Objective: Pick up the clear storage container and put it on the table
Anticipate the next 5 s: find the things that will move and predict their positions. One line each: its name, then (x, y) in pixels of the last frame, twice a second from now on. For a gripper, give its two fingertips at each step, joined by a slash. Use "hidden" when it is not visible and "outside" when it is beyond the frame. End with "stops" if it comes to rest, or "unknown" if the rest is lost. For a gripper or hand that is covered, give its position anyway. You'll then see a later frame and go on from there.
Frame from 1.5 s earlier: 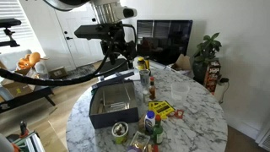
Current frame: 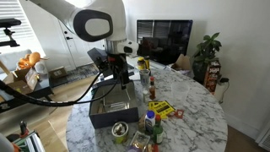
clear storage container: (116, 101) (116, 101) (116, 101) (116, 101) (116, 101) (114, 101) (110, 99) (110, 90) (110, 81) (114, 73) (134, 66)
gripper: (124, 88)/(116, 80) (116, 99)/(110, 88) (114, 101)/(110, 91) (119, 106)/(117, 97) (122, 109)/(121, 103) (122, 111)/(121, 110) (119, 110)/(118, 110) (119, 104)/(119, 104) (120, 88)/(120, 87) (121, 80)/(120, 79) (143, 69)/(143, 68)

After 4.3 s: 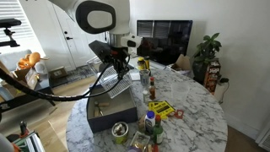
clear storage container: (110, 76) (123, 67) (155, 63) (171, 70) (189, 80) (206, 92) (209, 100) (210, 105) (210, 112) stops
gripper: (121, 80)/(120, 79) (133, 71)/(132, 70) (161, 72)/(161, 71) (164, 76)/(164, 75) (185, 88)/(185, 87) (194, 100)/(194, 99) (190, 104)/(191, 104) (188, 108)/(189, 107) (193, 124)/(194, 123) (192, 124)/(193, 124) (189, 124)/(197, 120)

